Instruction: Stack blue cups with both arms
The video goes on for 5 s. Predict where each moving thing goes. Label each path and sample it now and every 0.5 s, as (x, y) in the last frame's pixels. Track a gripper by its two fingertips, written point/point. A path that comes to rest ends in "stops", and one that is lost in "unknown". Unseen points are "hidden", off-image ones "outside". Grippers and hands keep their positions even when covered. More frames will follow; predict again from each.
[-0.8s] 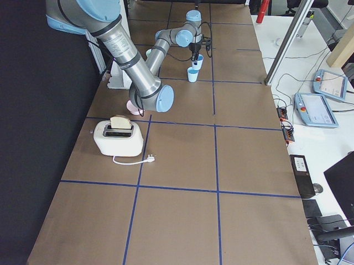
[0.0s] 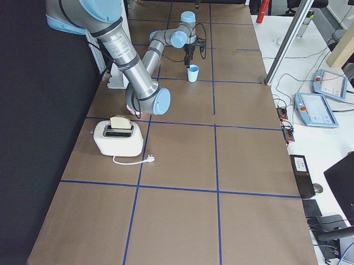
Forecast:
robot's left gripper: (198, 2)/(195, 8) (197, 2)/(195, 9) outside/(196, 6) outside outside outside outside stops
robot's right gripper: (191, 60)/(188, 68) (191, 58)/(188, 67) (197, 62)/(195, 73) (205, 84)/(206, 96) (207, 118)/(210, 132) (197, 146)/(199, 164) (195, 155)/(196, 173) (195, 171)/(196, 191) (196, 174)/(196, 195) stops

